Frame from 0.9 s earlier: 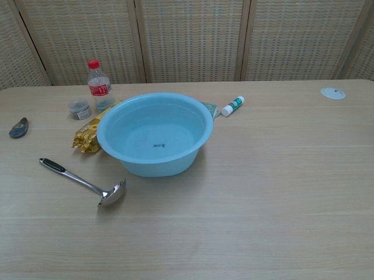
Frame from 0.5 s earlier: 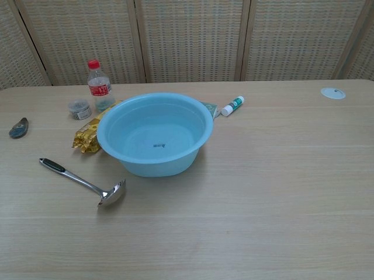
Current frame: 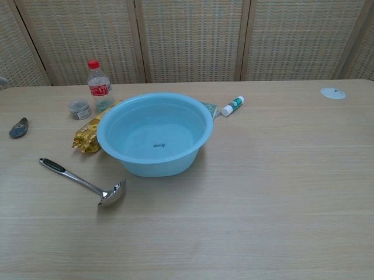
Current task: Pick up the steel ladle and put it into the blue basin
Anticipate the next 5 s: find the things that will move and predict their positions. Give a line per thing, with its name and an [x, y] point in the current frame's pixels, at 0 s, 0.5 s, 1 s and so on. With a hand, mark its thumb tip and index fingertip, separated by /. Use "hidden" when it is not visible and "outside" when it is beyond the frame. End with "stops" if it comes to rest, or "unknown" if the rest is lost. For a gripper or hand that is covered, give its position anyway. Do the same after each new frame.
steel ladle with black handle: [87, 184] [87, 184] [87, 184] [87, 184] [88, 184] [88, 184] [89, 183] [88, 177] [102, 143] [131, 99] [137, 107]
robot hand: [0, 114]/[9, 83] [14, 164]/[37, 141] [44, 164]/[56, 157] [54, 169]/[65, 163] [57, 172]/[69, 166] [61, 172]/[69, 167] [60, 166]/[66, 161] [54, 150]/[61, 144] [63, 112]/[71, 106] [91, 76]/[98, 69] [104, 80]/[111, 74]

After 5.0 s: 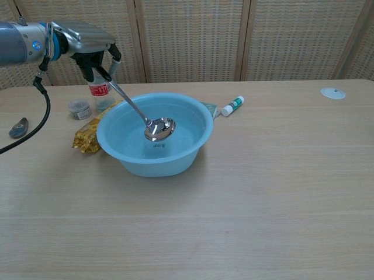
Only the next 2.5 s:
steel ladle with black handle: [137, 107] [150, 113] [155, 121] [160, 121] [157, 111] [145, 102]
robot hand: [104, 80]/[111, 74] [122, 83]/[128, 78] [129, 90]/[134, 86] [133, 90]/[139, 85] [126, 81]/[132, 76] [108, 73]/[114, 68]

